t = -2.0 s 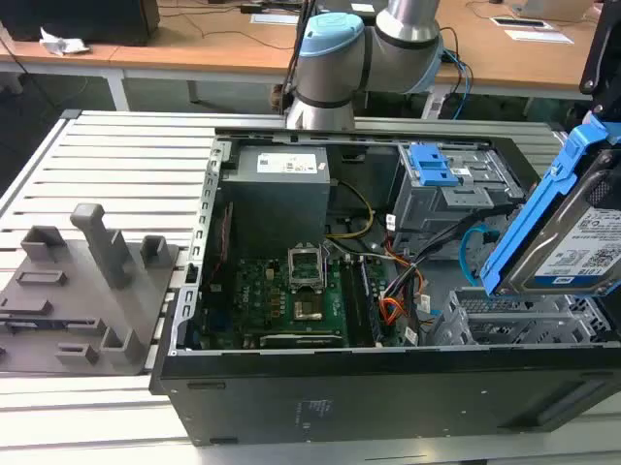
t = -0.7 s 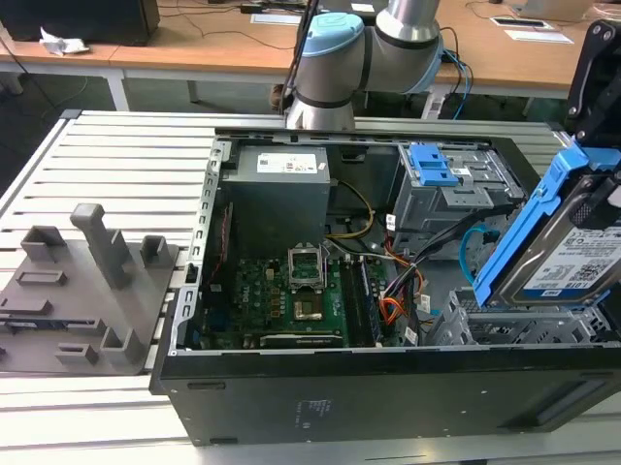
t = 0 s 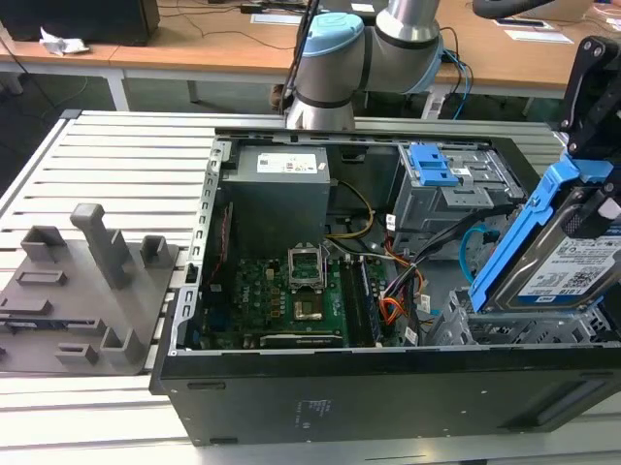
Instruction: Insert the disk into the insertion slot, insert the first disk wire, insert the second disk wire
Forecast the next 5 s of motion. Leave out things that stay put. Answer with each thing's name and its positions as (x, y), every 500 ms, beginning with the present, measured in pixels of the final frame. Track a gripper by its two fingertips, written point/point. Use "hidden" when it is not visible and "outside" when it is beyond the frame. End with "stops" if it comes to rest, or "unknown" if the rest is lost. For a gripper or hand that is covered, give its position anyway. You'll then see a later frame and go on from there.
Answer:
hard disk in blue caddy: (575, 240) (572, 245) (568, 250) (565, 254) (561, 248) (557, 244) (554, 241) (552, 244) (548, 250) (545, 254) (543, 257)
gripper: (554, 204)/(572, 231) (549, 210)/(567, 237) (546, 214)/(564, 241) (543, 219)/(560, 245) (542, 221)/(558, 248) (533, 204)/(549, 228) (533, 207)/(549, 231) (531, 211)/(546, 235) (527, 217)/(542, 241) (524, 221)/(539, 245) (522, 225)/(536, 248)

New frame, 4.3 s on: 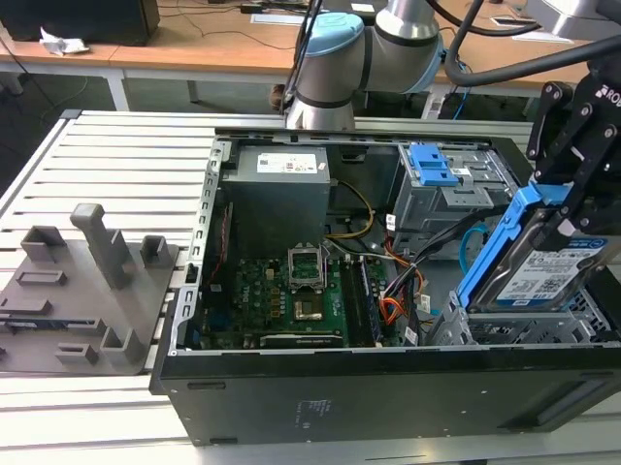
hard disk in blue caddy: (546, 253) (544, 256) (541, 259) (539, 262) (537, 265) (534, 268) (532, 271) (530, 274) (528, 276) (508, 310) (500, 324)
gripper: (525, 220)/(540, 244) (523, 223)/(537, 247) (521, 226)/(535, 250) (519, 230)/(532, 253) (516, 234)/(529, 258) (514, 237)/(527, 261) (512, 240)/(525, 264) (509, 244)/(522, 267) (508, 246)/(521, 269) (507, 242)/(523, 272) (511, 253)/(516, 263)

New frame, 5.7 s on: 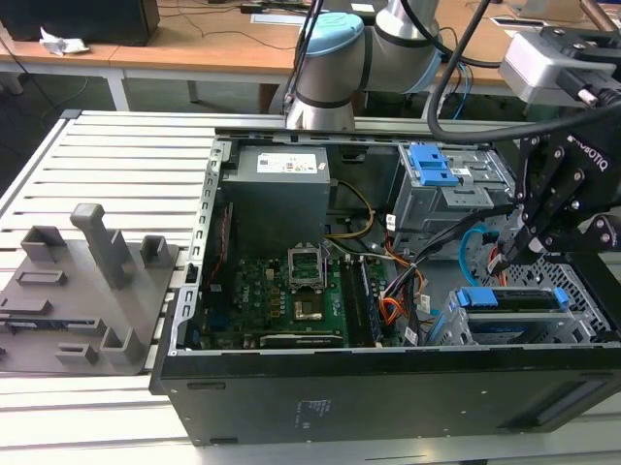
gripper: (515, 257)/(515, 258) (521, 261)/(521, 261) (517, 266)/(517, 266) (515, 269)/(515, 269) (510, 276)/(511, 276) (510, 281)/(510, 282) (511, 282)/(511, 283) (512, 282)/(512, 283) (512, 282)/(512, 283) (508, 274)/(516, 291) (508, 271)/(519, 294)

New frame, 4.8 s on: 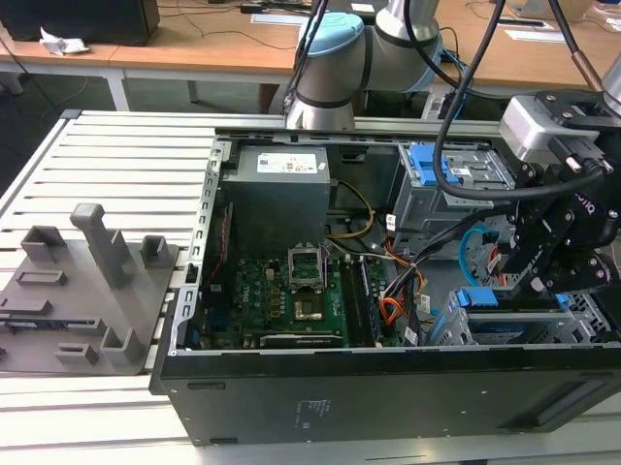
gripper: (507, 271)/(518, 294) (516, 271)/(527, 293) (516, 264)/(528, 285) (510, 252)/(521, 273) (507, 245)/(517, 265) (502, 236)/(512, 255) (501, 237)/(511, 256) (503, 231)/(513, 250) (498, 231)/(507, 250) (498, 234)/(506, 252) (499, 237)/(505, 249)

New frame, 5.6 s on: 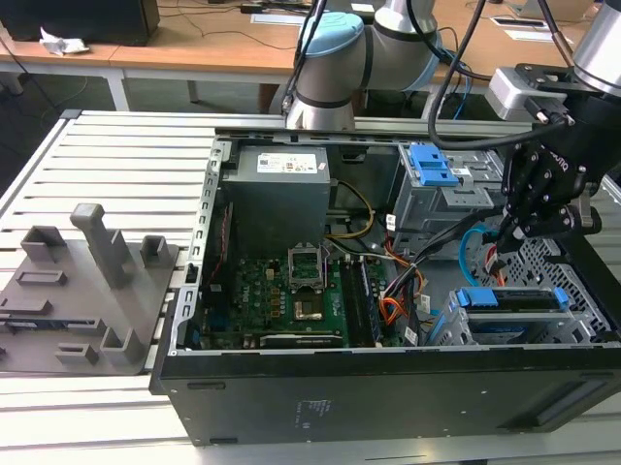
red and orange disk power wire: (496, 264) (498, 266) (500, 268) (502, 271) (503, 273) (505, 274) (506, 276) stops
gripper: (501, 241)/(503, 246) (501, 242)/(503, 246) (504, 247)/(506, 252) (509, 258)/(512, 263) (515, 267)/(517, 272) (518, 273)/(520, 278) (521, 274)/(523, 279) (521, 276)/(524, 282) (523, 280)/(526, 285) stops

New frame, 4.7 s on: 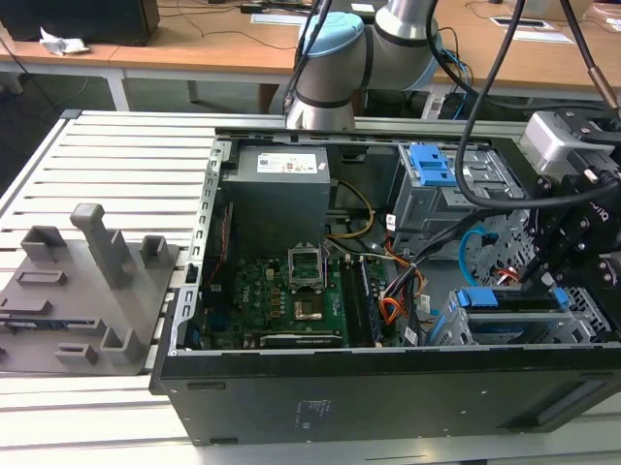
gripper: (526, 283)/(529, 288) (526, 284)/(529, 289) (528, 285)/(531, 290) (529, 286)/(531, 291) (531, 283)/(534, 288) (529, 282)/(532, 288) (525, 283)/(528, 289) (524, 285)/(527, 291) (523, 284)/(527, 292) (533, 266)/(542, 282) (545, 250)/(554, 267)

